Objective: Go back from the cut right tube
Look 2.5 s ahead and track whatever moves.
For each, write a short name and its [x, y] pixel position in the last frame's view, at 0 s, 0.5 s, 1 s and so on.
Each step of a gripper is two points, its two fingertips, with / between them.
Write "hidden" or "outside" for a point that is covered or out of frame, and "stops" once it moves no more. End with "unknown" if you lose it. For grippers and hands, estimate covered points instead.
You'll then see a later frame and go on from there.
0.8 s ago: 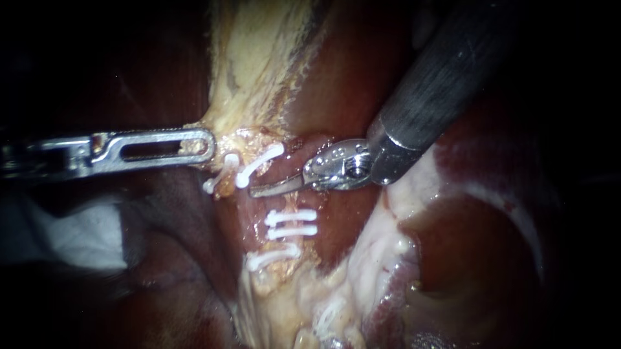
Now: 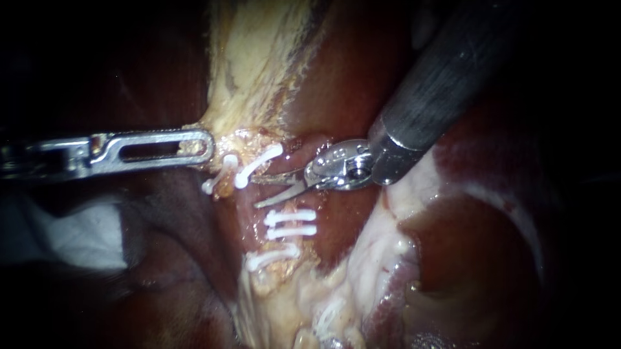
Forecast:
yellowish gallbladder: [256, 80] [256, 80] [255, 79] [255, 79] [268, 78] [284, 77]
left gripper: [213, 145]/[211, 151] [213, 146]/[211, 152] [212, 143]/[209, 148] [212, 142]/[209, 147] [235, 140]/[232, 146] [263, 135]/[260, 142]
right gripper: [252, 179]/[255, 206] [258, 178]/[266, 218] [292, 182]/[305, 229] [365, 182]/[378, 233] [384, 179]/[396, 232] [382, 178]/[394, 231]

